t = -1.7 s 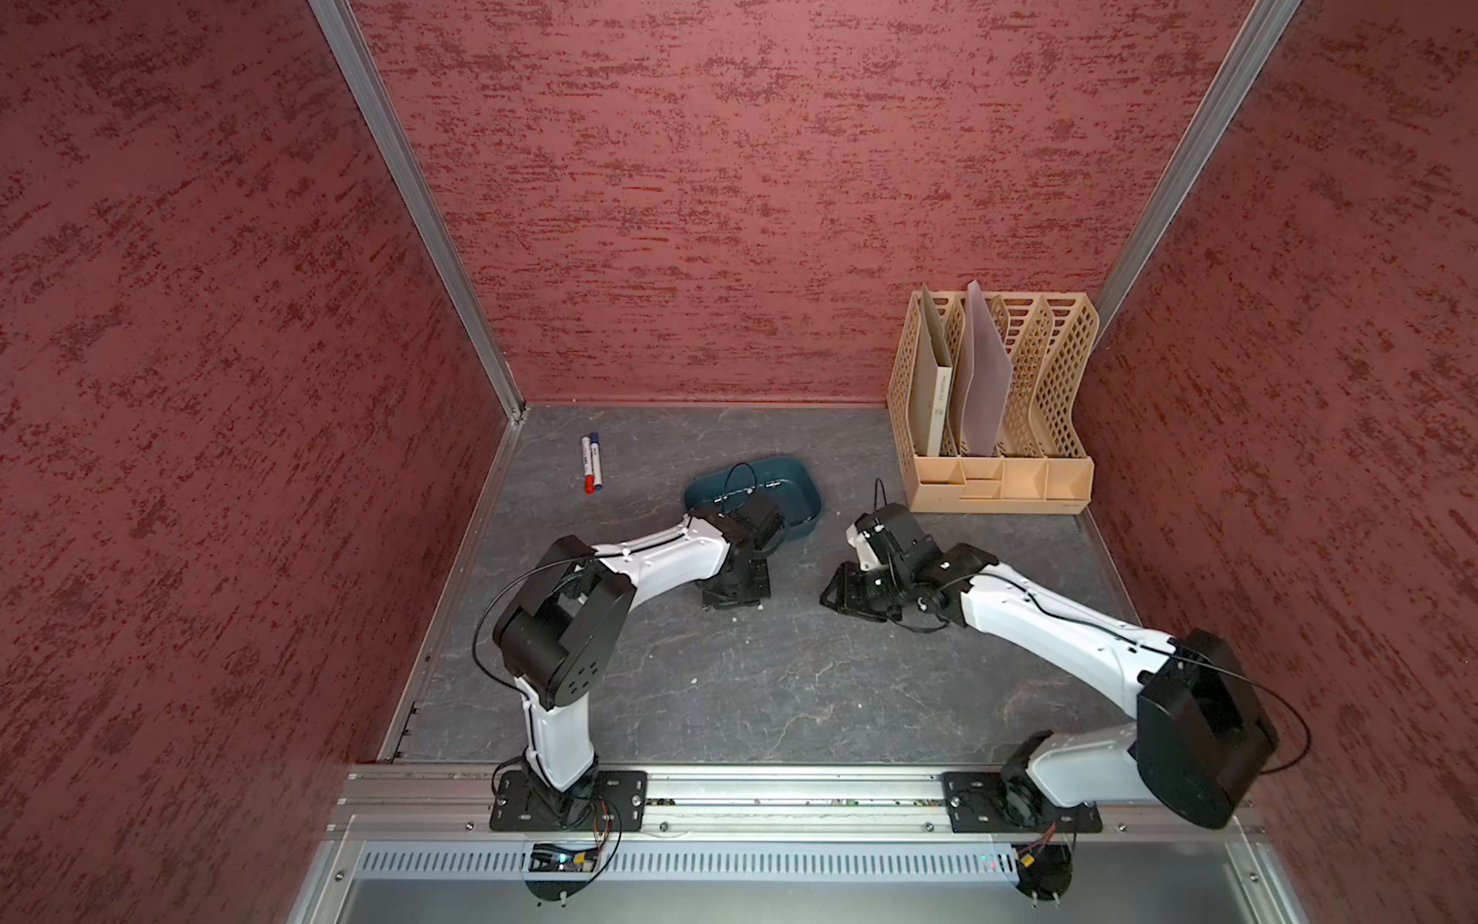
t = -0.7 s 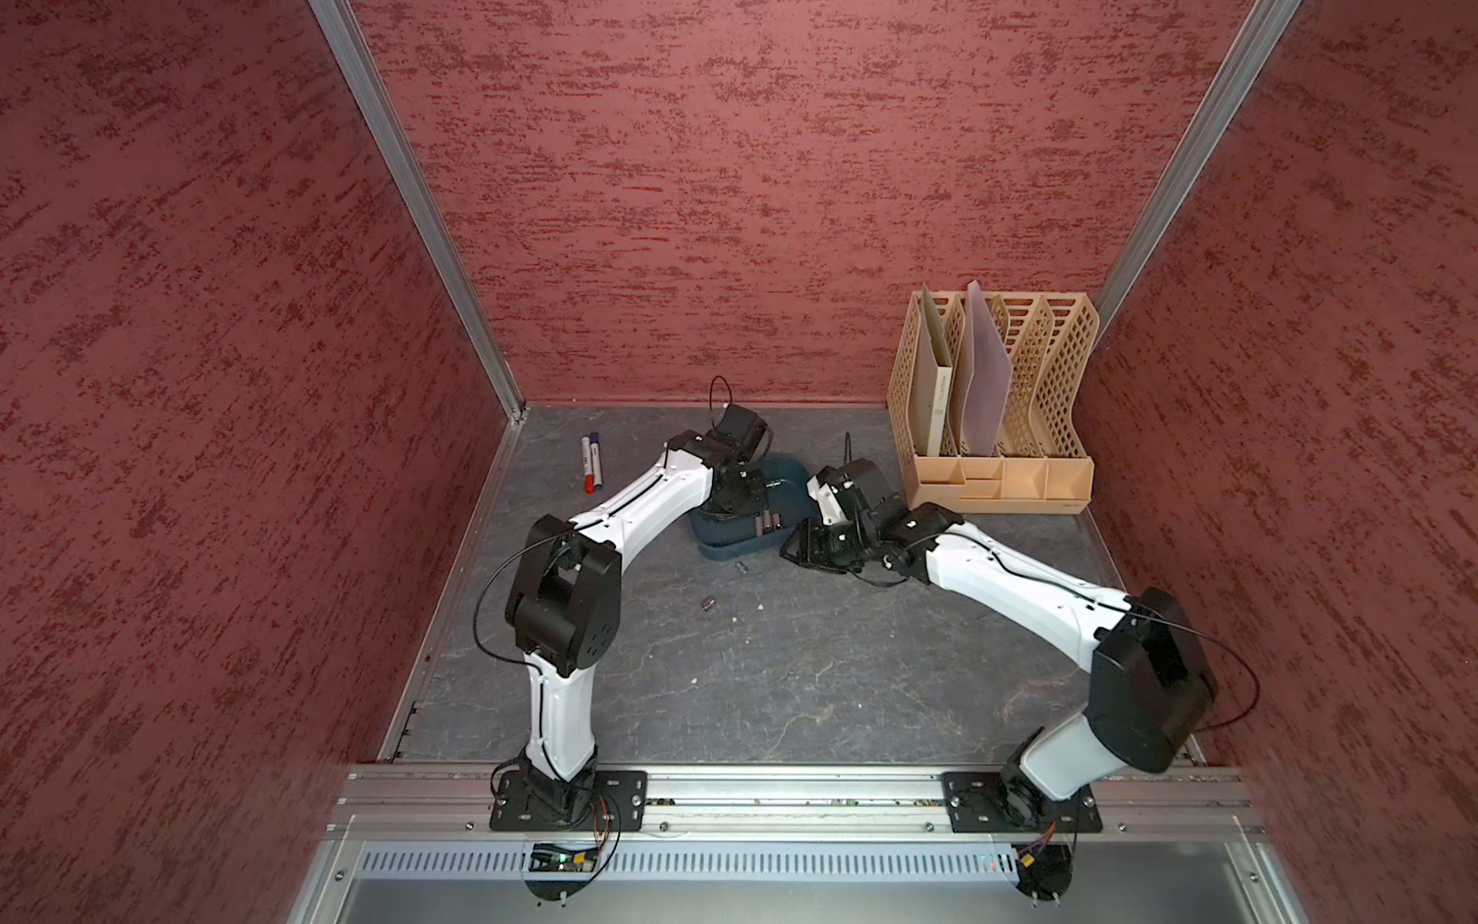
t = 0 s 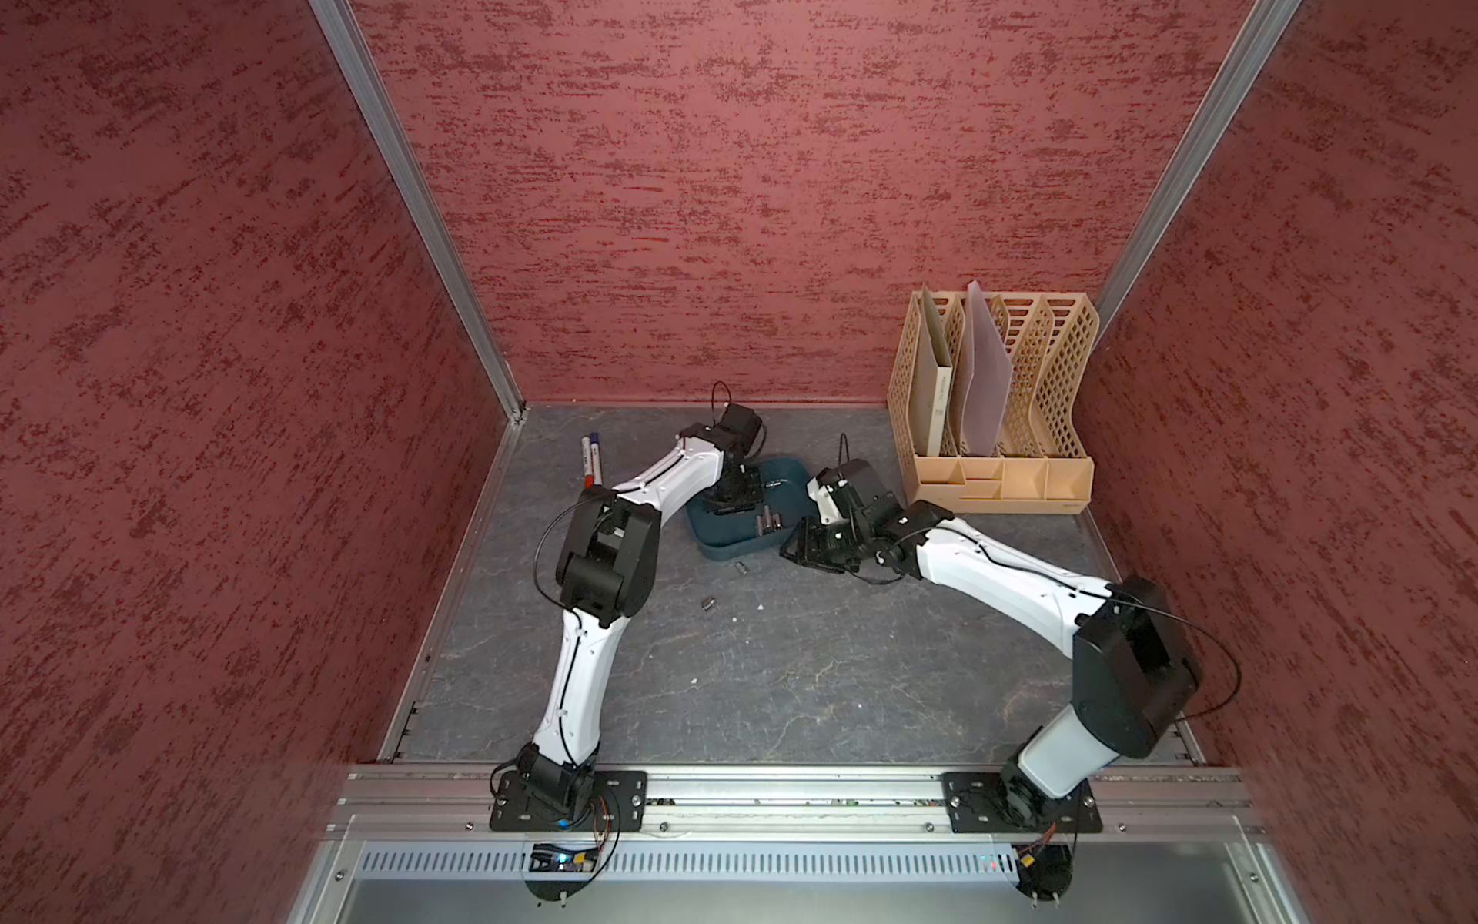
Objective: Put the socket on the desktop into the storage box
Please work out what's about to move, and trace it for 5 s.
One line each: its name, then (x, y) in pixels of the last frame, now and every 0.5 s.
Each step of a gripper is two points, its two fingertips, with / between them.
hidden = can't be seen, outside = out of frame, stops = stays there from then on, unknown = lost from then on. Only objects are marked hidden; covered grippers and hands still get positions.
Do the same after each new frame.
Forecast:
robot's left gripper: (737, 508)/(747, 507) (726, 511)/(752, 507) (722, 508)/(751, 502) (703, 538)/(735, 529) (680, 596)/(712, 584) (685, 613)/(717, 599) (696, 605)/(726, 591) (700, 607)/(727, 593) (697, 613)/(720, 600) stops
robot's right gripper: (782, 551)/(798, 555) (784, 553)/(800, 557) (786, 556)/(803, 560) (777, 562)/(795, 565) (754, 570)/(772, 571) (751, 582)/(769, 582) (770, 601)/(788, 600) stops

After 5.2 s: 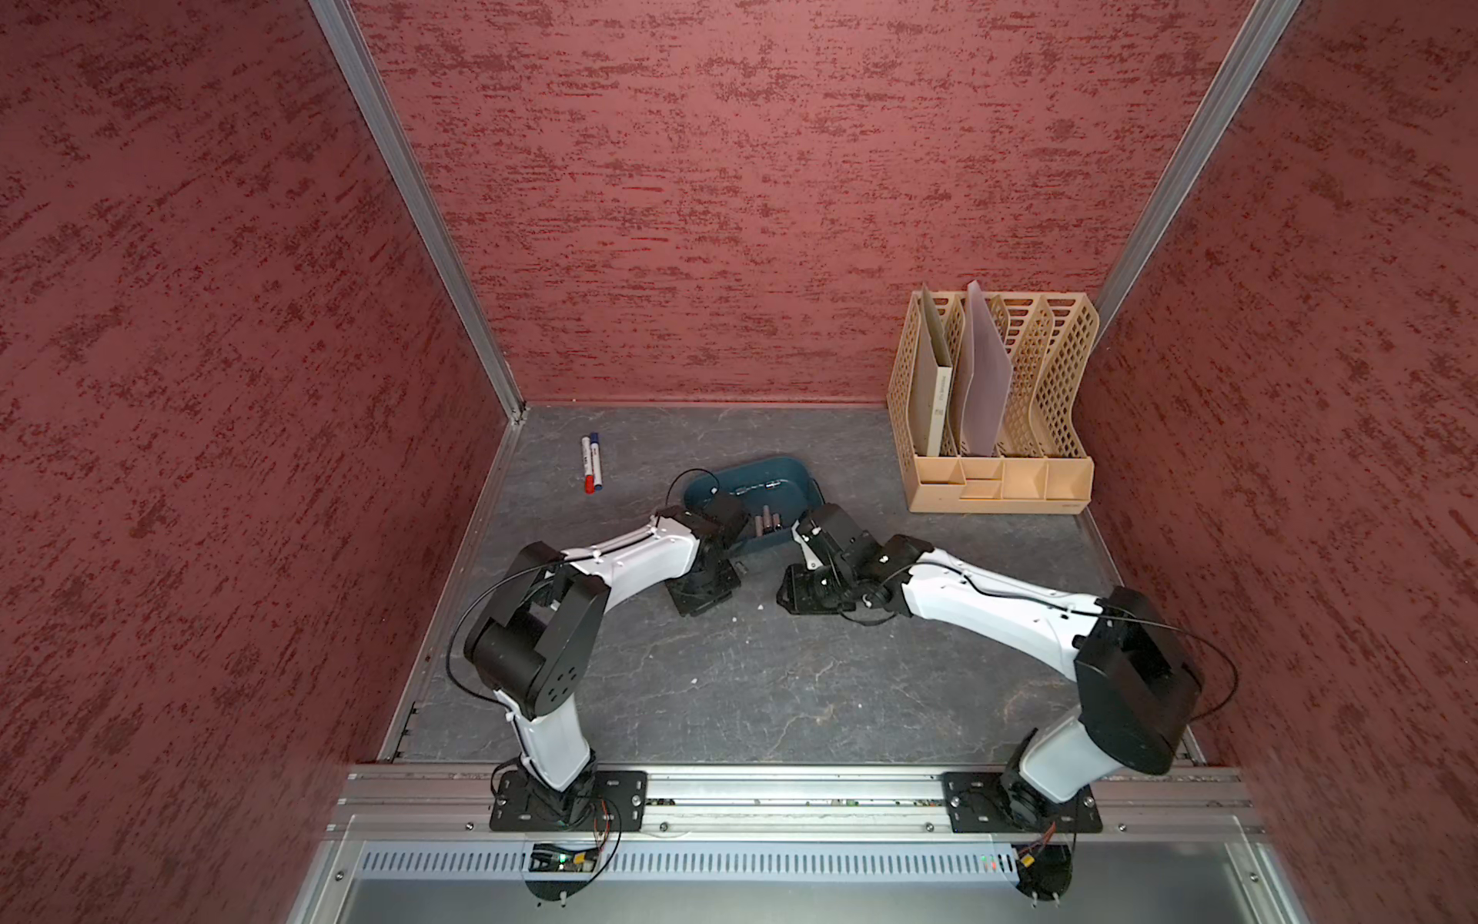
robot's left gripper: (704, 606)/(714, 601) (717, 577)/(728, 571) (733, 530)/(743, 525) (732, 505)/(742, 500) (734, 510)/(743, 505) (725, 515)/(745, 505) (724, 508)/(748, 494) (695, 559)/(725, 540) (667, 605)/(694, 582) (664, 613)/(691, 589) (664, 621)/(690, 596)
robot's right gripper: (778, 600)/(796, 600) (776, 593)/(794, 593) (778, 557)/(796, 559) (776, 533)/(794, 535) (776, 536)/(793, 539) (779, 544)/(796, 547) (781, 546)/(798, 549) (763, 554)/(783, 556) (742, 561)/(762, 560) stops

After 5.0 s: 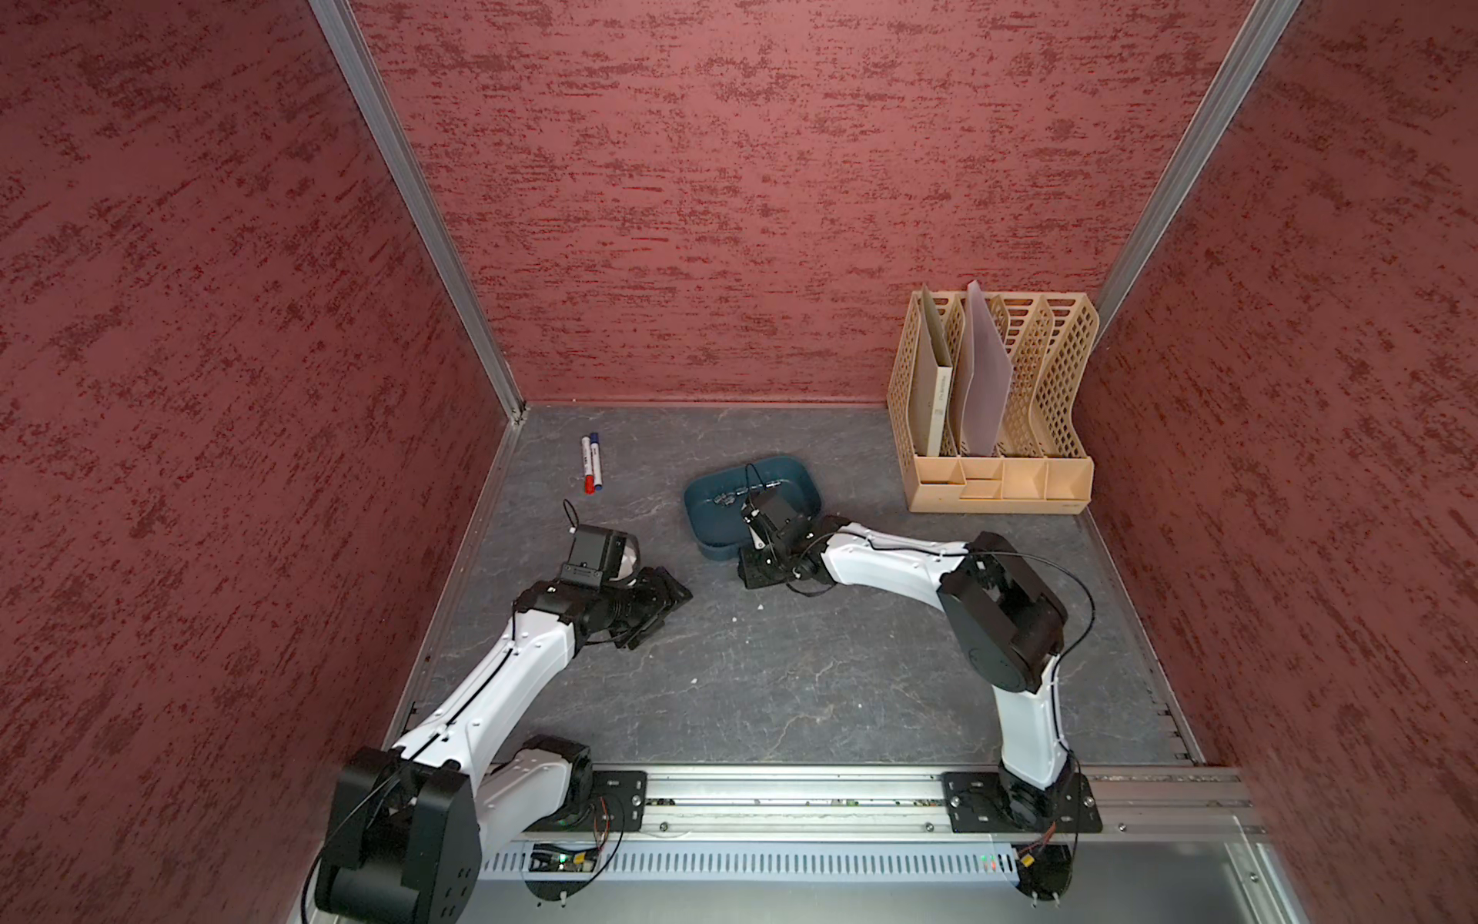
robot's left gripper: (664, 621)/(690, 596) (664, 621)/(690, 596) (664, 621)/(690, 595) (664, 620)/(690, 594) (665, 622)/(690, 597) (681, 622)/(707, 597) (697, 582)/(722, 558) (700, 555)/(723, 531) (694, 550)/(716, 525) (687, 559)/(708, 534) (684, 561)/(705, 535)
robot's right gripper: (740, 572)/(758, 568) (739, 571)/(754, 567) (734, 571)/(747, 567) (737, 570)/(745, 567) (744, 579)/(751, 577) (753, 571)/(760, 569) (752, 521)/(759, 519) (763, 501)/(769, 501) stops

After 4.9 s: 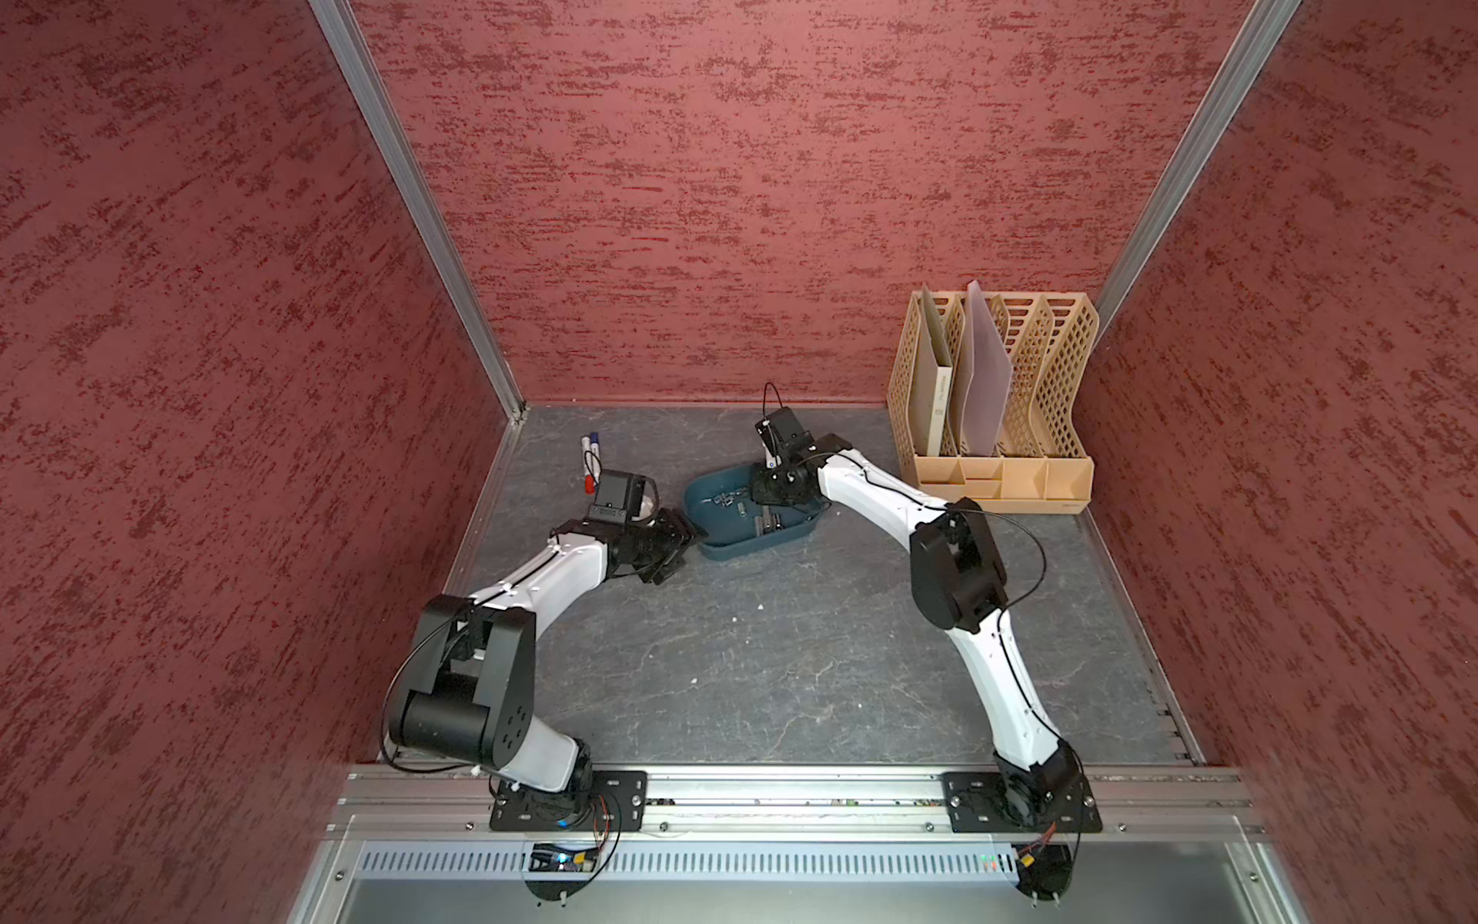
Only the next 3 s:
robot's left gripper: (684, 560)/(706, 534) (683, 561)/(705, 536) (674, 552)/(708, 521) (661, 550)/(707, 525) (608, 514)/(664, 504) (557, 538)/(614, 525) (566, 527)/(622, 519)
robot's right gripper: (759, 492)/(769, 492) (756, 496)/(773, 497) (753, 489)/(802, 490) (774, 496)/(824, 495) (839, 479)/(896, 473) (929, 500)/(993, 506) (960, 518)/(1019, 528)

